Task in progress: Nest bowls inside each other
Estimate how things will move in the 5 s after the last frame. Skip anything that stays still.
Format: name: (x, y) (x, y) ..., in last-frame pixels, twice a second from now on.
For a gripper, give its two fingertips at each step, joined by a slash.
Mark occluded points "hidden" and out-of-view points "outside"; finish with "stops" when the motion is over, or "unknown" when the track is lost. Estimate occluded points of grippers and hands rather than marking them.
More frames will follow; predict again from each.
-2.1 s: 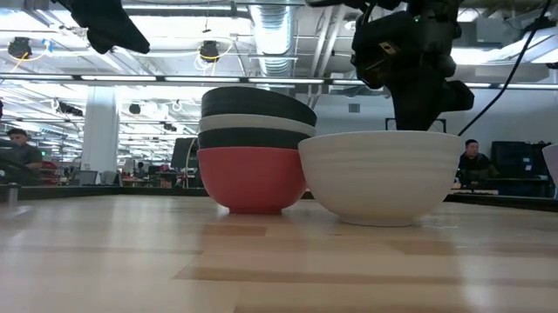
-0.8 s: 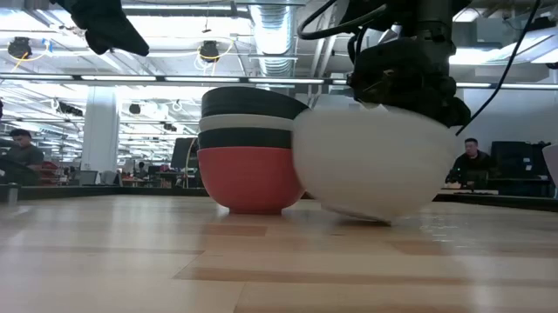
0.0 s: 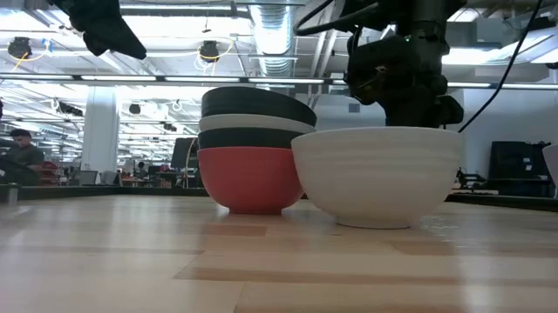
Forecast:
white bowl: (378, 177) (374, 176) (363, 124) (305, 74) (263, 87) (256, 101) (255, 110) (254, 118) (249, 118) (241, 118) (238, 126)
red bowl: (254, 180) (253, 180) (252, 180) (251, 180) (253, 180) (253, 180) (251, 180) (250, 180) (244, 180) (236, 180) (235, 180)
black bowl: (255, 162) (254, 162) (253, 162) (252, 162) (254, 162) (254, 162) (252, 162) (250, 162) (245, 162) (237, 163) (236, 163)
light grey bowl: (256, 149) (256, 149) (254, 149) (253, 150) (254, 150) (254, 150) (253, 150) (251, 150) (246, 150) (238, 151) (237, 151)
black bowl: (258, 125) (258, 125) (255, 126) (254, 130) (255, 132) (255, 133) (254, 133) (252, 133) (247, 134) (239, 135) (238, 136)
robot's left gripper: (145, 58)/(145, 55) (146, 58)/(145, 55) (146, 58)/(145, 55) (148, 55)/(148, 53) (154, 46)/(154, 43) (155, 46)/(154, 43) (155, 46)/(154, 43) (153, 49)/(152, 46) (148, 64)/(147, 61) (152, 59)/(152, 56) (156, 70)/(156, 67)
robot's right gripper: (397, 158)/(407, 163) (396, 159)/(399, 160) (389, 121)/(390, 122) (333, 66)/(334, 66) (294, 85)/(295, 85) (293, 91)/(295, 92) (286, 95)/(295, 100) (285, 109)/(287, 110) (276, 110)/(280, 112) (276, 111)/(280, 114) (256, 103)/(266, 109)

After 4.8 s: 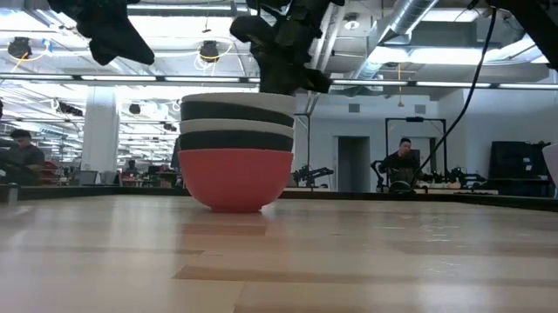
robot's left gripper: (154, 64)/(154, 61) (168, 58)/(168, 54) (167, 59)/(167, 56) (167, 59)/(167, 56) (167, 59)/(167, 56) (173, 71)/(174, 68) (193, 51)/(194, 47) (192, 47)/(192, 43) (186, 54)/(186, 50) stops
robot's right gripper: (260, 105)/(267, 109) (277, 89)/(290, 97) (326, 73)/(337, 78) (372, 84)/(380, 92) (529, 126)/(538, 128) outside outside outside outside outside outside

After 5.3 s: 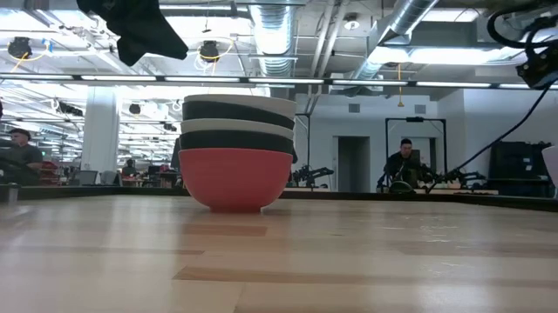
robot's left gripper: (186, 57)/(187, 53) (182, 62)/(183, 58) (182, 62)/(182, 59) (182, 62)/(183, 59) (179, 65)/(179, 61) (178, 66)/(179, 62) (173, 71)/(174, 68) stops
robot's right gripper: outside outside outside outside outside outside outside outside outside (556, 151)/outside outside

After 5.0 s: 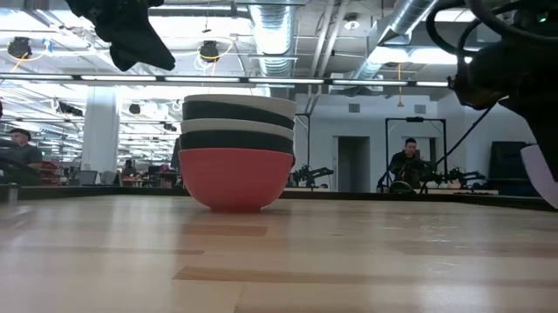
white bowl: (239, 127) (239, 127) (239, 127) (237, 126) (235, 124) (240, 124) (261, 123) (282, 127) (303, 131) stops
lavender bowl: (556, 179) (536, 145) (415, 104) (331, 81) (289, 56) (254, 62) (264, 93) (285, 99) (306, 105) (310, 108) (310, 110)
red bowl: (235, 180) (235, 180) (235, 180) (234, 180) (232, 180) (236, 180) (256, 179) (279, 181) (301, 182) stops
black bowl: (236, 163) (236, 163) (236, 163) (235, 163) (232, 163) (236, 162) (258, 161) (279, 164) (301, 166) stops
light grey bowl: (237, 151) (237, 151) (237, 151) (235, 151) (233, 151) (237, 151) (259, 150) (280, 153) (302, 156) stops
black bowl: (238, 136) (238, 136) (238, 136) (237, 135) (235, 135) (239, 135) (260, 135) (281, 138) (303, 141) stops
robot's left gripper: (174, 68)/(174, 64) (182, 60)/(183, 56) (179, 45)/(179, 40) (157, 65)/(157, 61) (162, 59)/(162, 56) (169, 48)/(169, 44) stops
robot's right gripper: outside (510, 136)/(511, 136) (367, 81)/(368, 82) (296, 60)/(297, 61) (271, 33)/(272, 34) (224, 39)/(225, 40) (251, 82)/(252, 82) (272, 91)/(272, 91) (289, 98)/(290, 99) (281, 89)/(285, 92) (291, 81)/(302, 87)

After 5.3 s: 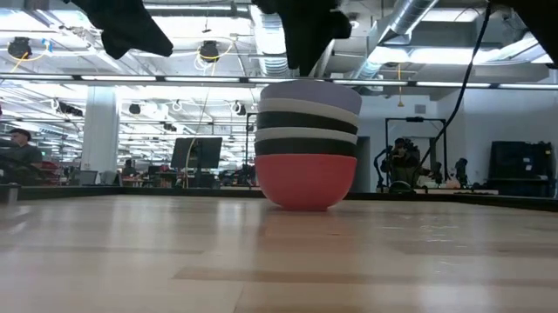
robot's left gripper: (172, 54)/(172, 50) outside outside outside outside (130, 66)/(132, 62) (142, 95)/(144, 90) (145, 97)/(147, 91) (147, 96)/(148, 90) (135, 102)/(138, 99) (106, 107)/(111, 106)
robot's right gripper: (294, 70)/(305, 76) outside/(323, 1) outside outside outside (430, 63)/(441, 69) (442, 94)/(450, 106) (471, 31)/(479, 38) (499, 87)/(508, 97) (486, 120)/(499, 126) (493, 116)/(506, 121)

